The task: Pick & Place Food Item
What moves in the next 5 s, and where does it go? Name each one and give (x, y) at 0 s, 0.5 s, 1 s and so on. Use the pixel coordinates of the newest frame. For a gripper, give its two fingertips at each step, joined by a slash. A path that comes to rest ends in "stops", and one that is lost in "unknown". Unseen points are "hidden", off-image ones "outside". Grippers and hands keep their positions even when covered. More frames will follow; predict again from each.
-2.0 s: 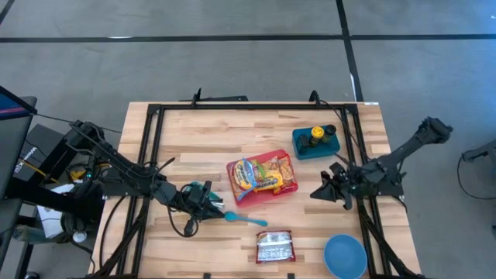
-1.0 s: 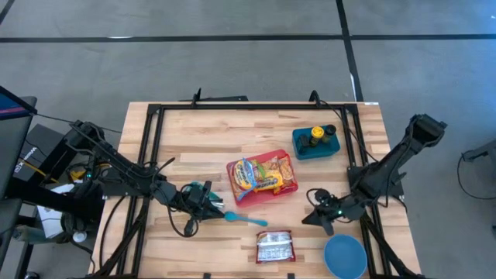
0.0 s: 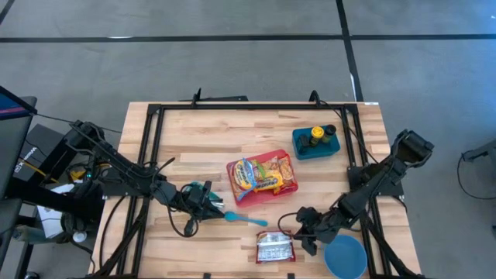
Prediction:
robot's right gripper: (294, 238)/(294, 238) (292, 236)/(292, 236) (293, 235)/(293, 234) (293, 237)/(295, 234) (290, 251)/(292, 248) (287, 249)/(289, 246) (282, 239)/(284, 236) stops

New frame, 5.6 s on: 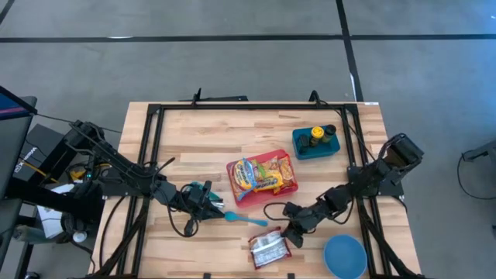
red and silver snack packet: (270, 248) (271, 240) (274, 236) (273, 233) (271, 226) (271, 205) (271, 176) (270, 174) (267, 174) (268, 172) (272, 170)
robot's right gripper: (282, 237)/(282, 237) (280, 231)/(280, 231) (280, 229)/(280, 229) (277, 229)/(277, 229) (274, 223)/(274, 223) (278, 199)/(278, 199) (275, 171)/(275, 171) (273, 163)/(273, 163) (265, 167)/(265, 167) (269, 164)/(269, 164) (283, 160)/(283, 160)

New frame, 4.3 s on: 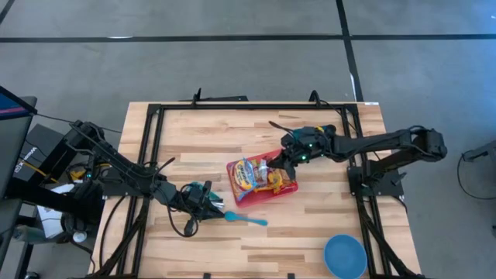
red and silver snack packet: (266, 174) (271, 170) (274, 170) (276, 170) stops
robot's right gripper: (267, 165)/(267, 165) (278, 161)/(278, 161) (286, 162)/(286, 162) (289, 164)/(289, 164) (288, 164)/(289, 163) (287, 165)/(289, 162) (289, 165)/(291, 162) (293, 162)/(295, 159) (293, 165)/(294, 163) (286, 165)/(286, 165) (287, 162)/(287, 162)

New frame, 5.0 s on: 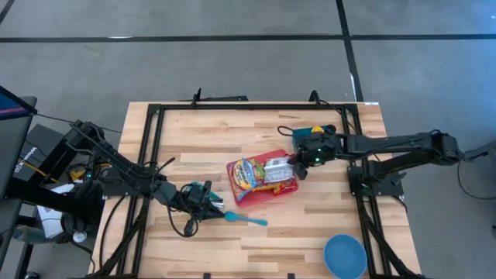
robot's left gripper: (224, 217)/(224, 217) (224, 217)/(224, 217) (224, 217)/(224, 217) (224, 217)/(224, 217) (223, 215)/(223, 215) (220, 208)/(220, 208) (211, 212)/(211, 212) (232, 219)/(232, 219) (245, 231)/(245, 231) (241, 237)/(241, 237) (242, 237)/(242, 237)
robot's right gripper: (287, 162)/(287, 162) (290, 160)/(290, 160) (291, 168)/(291, 168) (294, 173)/(294, 173) (297, 176)/(297, 176) (297, 176)/(297, 176) (296, 177)/(296, 177) (293, 180)/(293, 180) (293, 180)/(293, 180) (293, 180)/(293, 180) (293, 176)/(293, 176)

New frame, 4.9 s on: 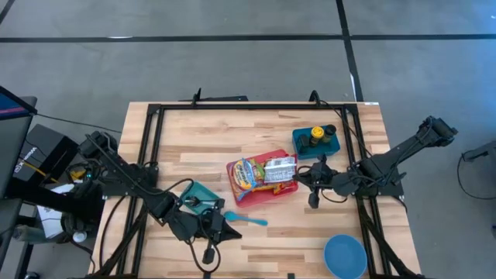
robot's left gripper: (242, 237)/(242, 237) (248, 238)/(248, 238) (254, 242)/(254, 242) (255, 237)/(255, 237) (260, 223)/(260, 223) (258, 222)/(258, 222) (263, 223)/(263, 223) (251, 226)/(251, 226) (245, 221)/(245, 221) (244, 217)/(244, 222) (242, 214)/(242, 221)
robot's right gripper: (293, 177)/(293, 177) (292, 171)/(292, 171) (292, 171)/(292, 171) (292, 171)/(292, 171) (292, 170)/(292, 170) (292, 168)/(292, 168) (291, 163)/(291, 163) stops

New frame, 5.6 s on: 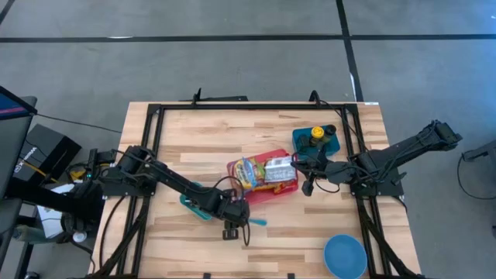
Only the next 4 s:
teal plastic spoon: (243, 219) (243, 219) (243, 219) (243, 216) (245, 216) (248, 218) (254, 223) (262, 227) (267, 230)
robot's left gripper: (238, 214)/(239, 221) (238, 213)/(238, 220) (238, 213)/(238, 220) (239, 214)/(239, 217) (241, 217)/(241, 219) (244, 218)/(244, 220) (250, 224)/(250, 226) (258, 229)/(258, 231) (264, 235)/(264, 236)
robot's right gripper: (291, 164)/(291, 164) (291, 164)/(291, 164) (291, 164)/(291, 164) (291, 164)/(291, 164) (291, 164)/(291, 164) (291, 164)/(291, 164) (291, 168)/(291, 168) (295, 187)/(295, 187) (296, 208)/(296, 208)

